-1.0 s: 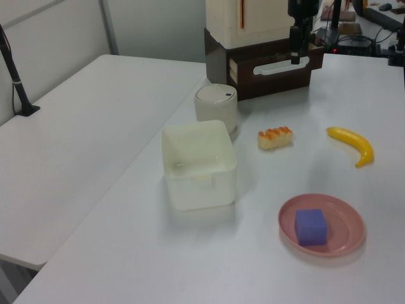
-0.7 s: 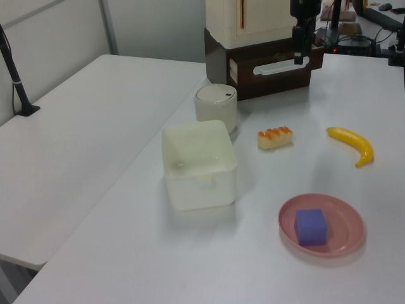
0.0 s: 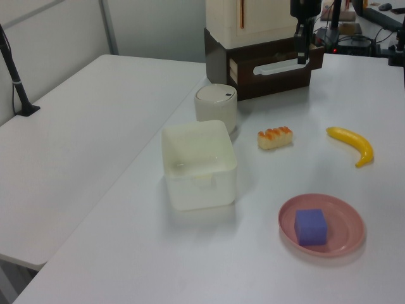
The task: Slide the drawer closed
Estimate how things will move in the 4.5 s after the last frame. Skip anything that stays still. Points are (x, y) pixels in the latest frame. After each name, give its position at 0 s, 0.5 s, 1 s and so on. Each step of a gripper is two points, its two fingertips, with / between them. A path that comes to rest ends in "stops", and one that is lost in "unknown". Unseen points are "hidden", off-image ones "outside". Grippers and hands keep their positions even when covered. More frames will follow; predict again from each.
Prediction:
dark brown drawer with white handle: (277, 63) (277, 63) (277, 63) (277, 63) (275, 60) (270, 54) stops
gripper: (304, 59)/(302, 63) (300, 62)/(299, 62) (288, 74)/(288, 74) (288, 80)/(288, 80) (284, 78)/(284, 78) (281, 69)/(281, 69) (279, 67)/(279, 67) (271, 70)/(271, 70) (279, 67)/(278, 68) (295, 60)/(291, 66)

